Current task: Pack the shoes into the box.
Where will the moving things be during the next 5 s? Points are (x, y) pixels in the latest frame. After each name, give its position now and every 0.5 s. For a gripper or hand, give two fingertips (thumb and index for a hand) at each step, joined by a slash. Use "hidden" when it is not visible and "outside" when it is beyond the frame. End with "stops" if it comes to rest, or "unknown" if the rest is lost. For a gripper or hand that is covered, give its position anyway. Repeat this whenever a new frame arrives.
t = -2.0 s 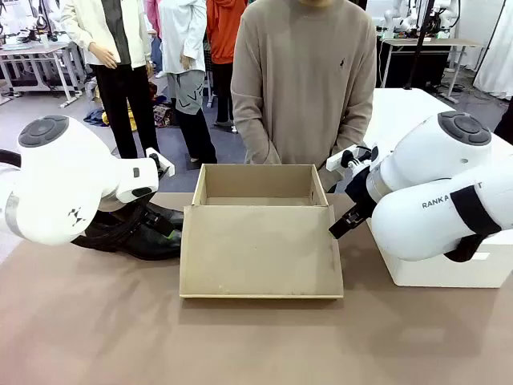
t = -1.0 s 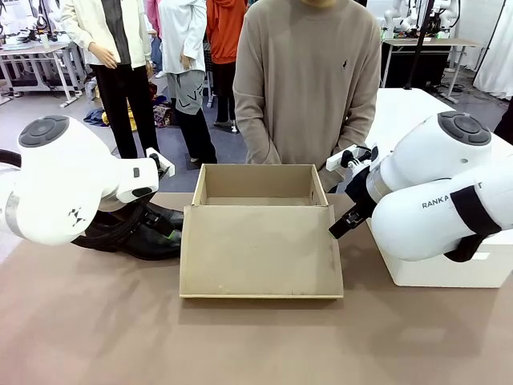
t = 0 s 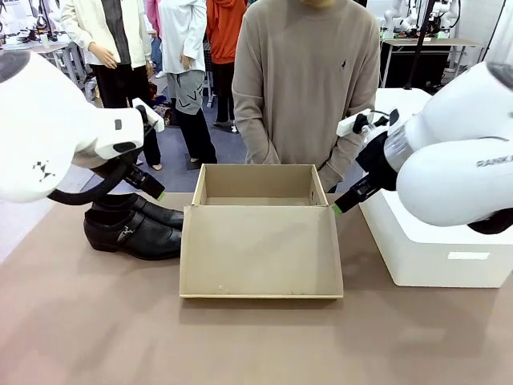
white tissue paper: (436, 199) (436, 199) (436, 199) (436, 199) (436, 199) (436, 199) (435, 186) (422, 130) (389, 121) (326, 134) (275, 188)
hand on the left: outside outside outside outside outside outside outside (326, 121)/(330, 135) (323, 94)/(328, 103) (270, 103)/(269, 114) (235, 123)/(229, 143)
hand on the right: outside outside outside outside outside (435, 159)/(447, 161) (442, 176)/(456, 172) (430, 83)/(444, 77) (387, 86)/(398, 86) (343, 118)/(349, 126) (316, 153)/(320, 164)
robot's left gripper: (161, 197)/(133, 178) (160, 179)/(135, 158) (137, 166)/(127, 142) (122, 162)/(115, 140) (123, 162)/(115, 140) (123, 162)/(115, 141) (122, 162)/(114, 140) (100, 159)/(105, 134) (89, 150)/(102, 126) (97, 158)/(110, 136) (97, 155)/(109, 133)
robot's right gripper: (364, 191)/(337, 210) (375, 168)/(350, 189) (396, 147)/(380, 167) (406, 142)/(394, 161) stops

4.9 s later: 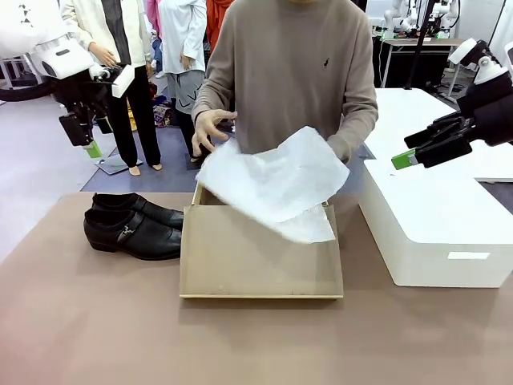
white tissue paper: (276, 184) (271, 202) (271, 211) (264, 216) (257, 195) (257, 209) (261, 222) (264, 227) stops
hand on the left: (236, 115)/(228, 138) (231, 157)/(234, 164) (212, 187)/(215, 203) (228, 192)/(225, 202) (227, 125)/(230, 125) (225, 209)/(224, 223) (235, 268)/(233, 281) (242, 284)/(241, 292) (240, 263)/(238, 272) (237, 230)/(233, 240) (233, 197)/(228, 207)
hand on the right: (319, 150)/(322, 161) (305, 164)/(313, 176) (287, 157)/(302, 162) (282, 154)/(296, 157) (281, 129)/(288, 137) (284, 150)/(290, 155) (287, 158)/(291, 164) (258, 182)/(261, 191) (246, 199)/(250, 208) (258, 200)/(265, 208) (270, 201)/(281, 208)
robot's left gripper: (97, 155)/(109, 133) (98, 156)/(111, 134) (102, 160)/(113, 140) (112, 173)/(120, 154) (112, 183)/(120, 166) (113, 183)/(121, 165) (114, 185)/(122, 167) (115, 190)/(126, 175) (115, 191)/(125, 177) (118, 196)/(127, 182) (118, 201)/(127, 189)

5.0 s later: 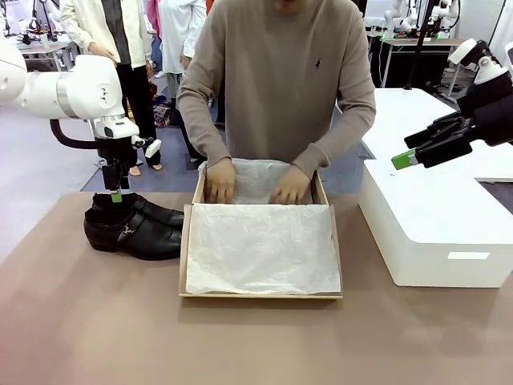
black leather shoe: (140, 213) (140, 213) (140, 213) (140, 213) (140, 213) (140, 213) (139, 212) (125, 191) (117, 168) (126, 154) (140, 154)
hand on the left: (233, 197)/(228, 207) (248, 168)/(241, 174) (225, 157)/(210, 168) (220, 159)/(207, 169) (230, 162)/(222, 170) (244, 165)/(239, 173) outside outside outside outside outside
hand on the right: (270, 201)/(281, 208) (276, 173)/(283, 179) (295, 163)/(304, 173) (307, 164)/(316, 178) (322, 171)/(328, 184) (341, 184)/(344, 191) outside outside outside outside outside
robot's left gripper: (118, 201)/(127, 189) (119, 204)/(128, 192) (121, 209)/(129, 197) (122, 212)/(130, 201) (125, 214)/(129, 208) (127, 210)/(128, 210) (126, 209)/(127, 209) (109, 188)/(110, 187) (96, 164)/(97, 163) (111, 148)/(111, 148) (141, 147)/(142, 146)

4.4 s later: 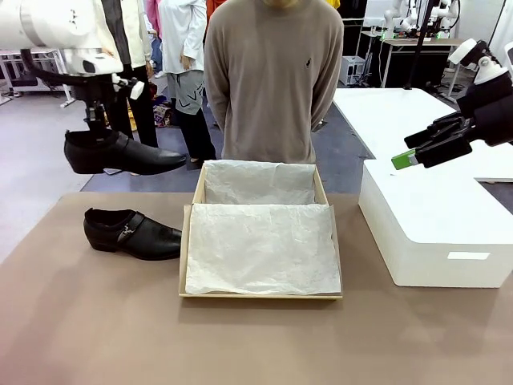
black leather shoe: (123, 154) (137, 154) (151, 155) (164, 155) (188, 152) (217, 152) (240, 158) (248, 167) (250, 170) stops
robot's left gripper: (104, 151)/(105, 150) (137, 146)/(138, 145) (144, 149)/(145, 148) (145, 150)/(145, 149) (168, 146)/(168, 145) (198, 149)/(198, 149) (219, 154)/(220, 153) (227, 164)/(227, 163) (229, 166)/(229, 166) stops

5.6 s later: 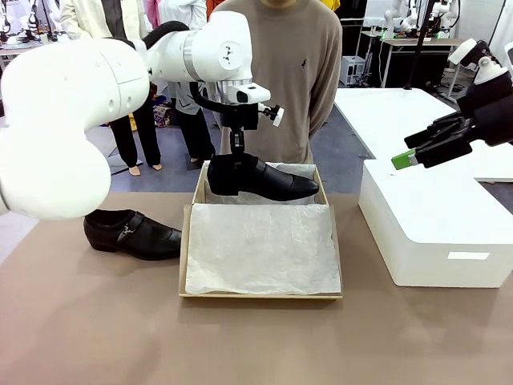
black leather shoe: (261, 178) (257, 184) (258, 188) (259, 191) (257, 199) (254, 207) stops
robot's left gripper: (240, 173)/(240, 172) (238, 179)/(238, 178) (238, 181)/(238, 180) (238, 187)/(238, 186) (238, 190)/(238, 188) (238, 187)/(237, 179) (229, 164)/(227, 153) (227, 162)/(224, 150) (228, 163)/(225, 151) (220, 159)/(218, 148) (186, 135)/(185, 126)

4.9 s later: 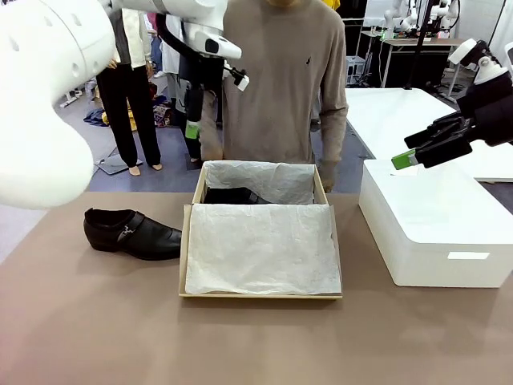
black leather shoe: (254, 207) (254, 207) (258, 192) (261, 181) (261, 186) (261, 190) (261, 193) stops
hand on the left: (221, 164)/(215, 174) (241, 180)/(241, 191) (249, 173)/(246, 190) (253, 165)/(248, 185) (243, 150)/(237, 165) (233, 135)/(226, 145) (241, 147)/(232, 159) (256, 176)/(245, 193) (254, 192)/(243, 207) (246, 201)/(237, 213) (251, 199)/(241, 210)
hand on the right: (321, 185)/(326, 192) (297, 141)/(300, 149) (290, 159)/(290, 170) (284, 173)/(281, 186) (281, 173)/(278, 188) (278, 173)/(275, 190) (288, 171)/(288, 185) (295, 176)/(301, 184) (276, 197)/(283, 205) (277, 200)/(285, 211) (273, 200)/(281, 209)
robot's left gripper: (192, 138)/(191, 129) (169, 123)/(163, 112) (136, 140)/(128, 126) (119, 147)/(121, 131) (121, 153)/(134, 139) (120, 153)/(133, 139) (119, 157)/(131, 143) (108, 179)/(121, 162) (110, 199)/(122, 181) stops

